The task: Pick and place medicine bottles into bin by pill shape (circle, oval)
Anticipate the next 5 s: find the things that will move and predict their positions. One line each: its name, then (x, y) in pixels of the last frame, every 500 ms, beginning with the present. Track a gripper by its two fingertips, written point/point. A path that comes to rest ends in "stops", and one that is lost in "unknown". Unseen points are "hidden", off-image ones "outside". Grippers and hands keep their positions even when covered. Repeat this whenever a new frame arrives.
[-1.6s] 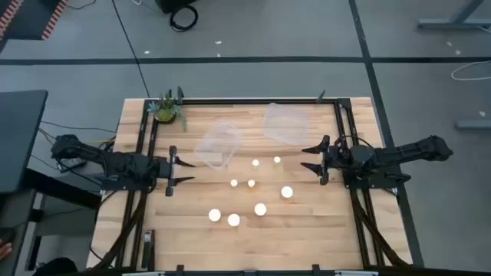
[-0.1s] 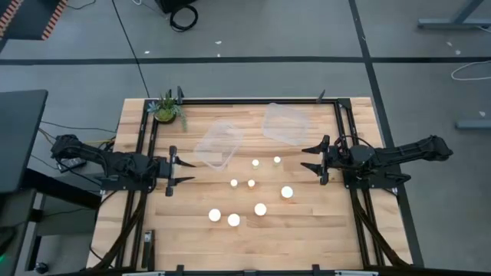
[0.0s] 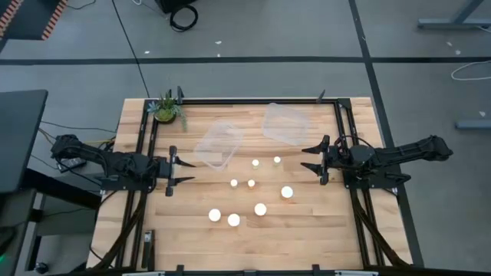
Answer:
robot's left gripper: (196, 168)/(195, 177) (196, 168)/(195, 177) (196, 167)/(195, 177) (196, 167)/(195, 175) (197, 168)/(196, 176) (207, 163)/(208, 168) (221, 166)/(222, 174) (227, 167)/(228, 177) (237, 168)/(239, 179) (245, 170)/(247, 180) (239, 176)/(240, 188)

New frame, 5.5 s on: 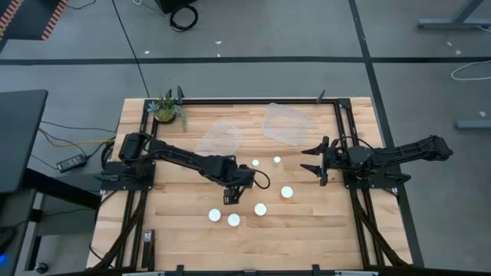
robot's left gripper: (235, 176)/(236, 189) (235, 178)/(236, 188) (235, 180)/(235, 185) (234, 178)/(235, 183) (234, 163)/(235, 168) (230, 150)/(232, 155) (224, 130)/(226, 134) stops

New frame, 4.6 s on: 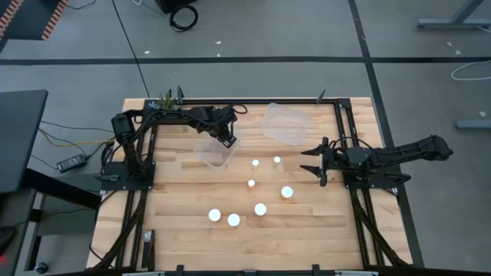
robot's left gripper: (221, 132)/(224, 135) (221, 129)/(227, 135) (221, 125)/(228, 131) (232, 125)/(238, 132) (247, 142)/(251, 150) (256, 156)/(258, 165) (258, 157)/(259, 169) (257, 159)/(258, 167) (257, 160)/(258, 165) (253, 161)/(254, 166) (238, 152)/(239, 158)

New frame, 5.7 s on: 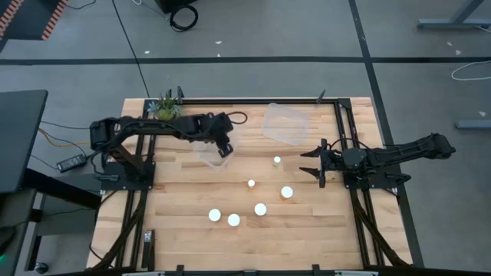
robot's left gripper: (226, 133)/(229, 138) (226, 136)/(229, 140) (228, 136)/(232, 140) (228, 137)/(231, 141) (228, 136)/(232, 142) (233, 130)/(238, 138) (244, 146)/(248, 153) (257, 174)/(258, 183) (256, 177)/(256, 188) (254, 181)/(254, 188) (251, 181)/(251, 187)

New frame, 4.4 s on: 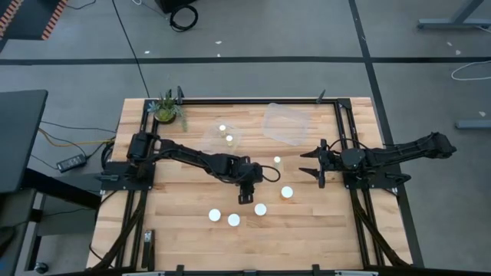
robot's left gripper: (254, 180)/(254, 188) (252, 183)/(253, 187) (242, 166)/(243, 171) (230, 153)/(231, 158) (214, 146)/(216, 151) (209, 147)/(212, 151) (206, 148)/(210, 152) (206, 148)/(211, 152) (210, 143)/(215, 149) (223, 142)/(227, 147) (249, 150)/(252, 156)

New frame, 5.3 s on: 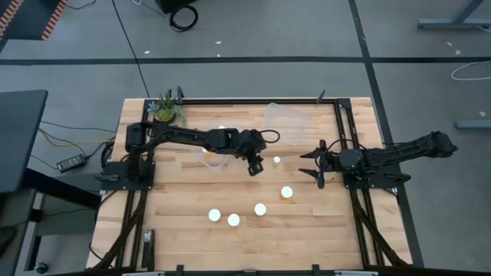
robot's left gripper: (261, 152)/(263, 159) (273, 153)/(275, 160) (281, 153)/(282, 161) (278, 156)/(280, 165) (278, 158)/(279, 165) (278, 158)/(279, 164) (272, 159)/(273, 164) (259, 162)/(259, 168) (246, 157)/(247, 163) (234, 149)/(236, 154) (225, 147)/(227, 152)

